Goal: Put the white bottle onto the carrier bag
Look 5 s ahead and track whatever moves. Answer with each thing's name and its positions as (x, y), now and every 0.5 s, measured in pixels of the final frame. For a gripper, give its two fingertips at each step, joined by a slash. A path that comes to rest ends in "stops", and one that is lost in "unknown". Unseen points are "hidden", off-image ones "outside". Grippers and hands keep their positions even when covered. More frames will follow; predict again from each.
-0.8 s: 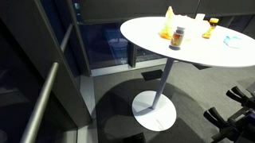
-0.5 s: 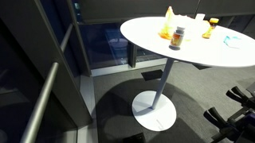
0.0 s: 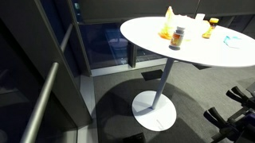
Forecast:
white bottle with orange label: (178, 38) (178, 38) (178, 38) (178, 38) (178, 38) (178, 38) (178, 38) (178, 38) (178, 38) (182, 30) (187, 19)
black robot gripper: outside outside outside outside outside (208, 0)/(228, 1) (192, 15)/(211, 14) (179, 26)/(198, 25) (174, 29)/(189, 28) (178, 21)/(191, 21) (186, 10)/(196, 10)

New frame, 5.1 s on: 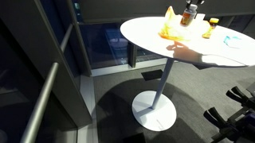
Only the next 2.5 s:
white bottle with orange label: (188, 16) (190, 23) (190, 30) (189, 31) stops
black robot gripper: (188, 8)/(197, 7) (189, 15)/(198, 15) (191, 20)/(201, 19) (198, 7)/(214, 7) outside outside

